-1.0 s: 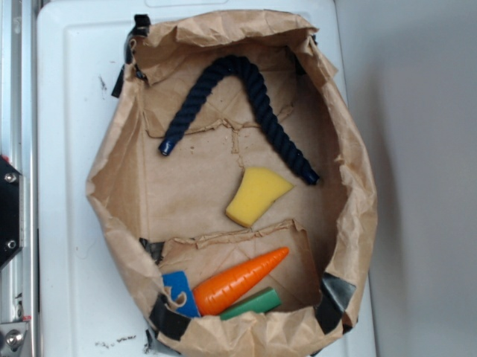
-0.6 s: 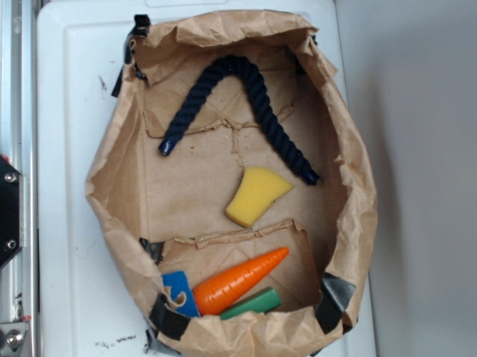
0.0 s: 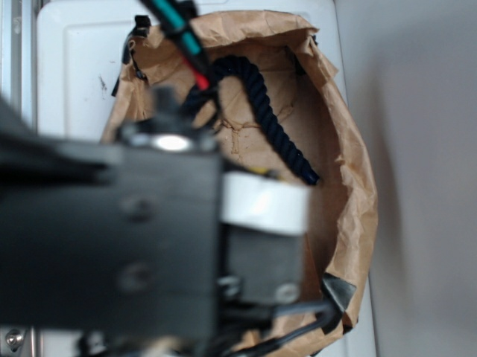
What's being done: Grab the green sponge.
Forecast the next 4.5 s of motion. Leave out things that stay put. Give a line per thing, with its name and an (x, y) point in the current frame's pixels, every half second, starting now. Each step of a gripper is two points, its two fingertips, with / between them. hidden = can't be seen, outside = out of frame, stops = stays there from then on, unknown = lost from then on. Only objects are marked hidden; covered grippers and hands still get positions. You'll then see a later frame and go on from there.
yellow sponge: (256, 195) hidden hidden hidden (256, 195) (248, 194) (240, 193) (231, 192) (218, 191) (218, 192)
robot gripper: (160, 205)/(209, 305) (190, 193)/(238, 288) (220, 182)/(268, 271) (247, 171)/(287, 243) (250, 152)/(287, 212) (240, 159)/(274, 213) (229, 166)/(261, 215) (219, 171)/(248, 215) (206, 171)/(234, 214) (201, 164)/(233, 218)

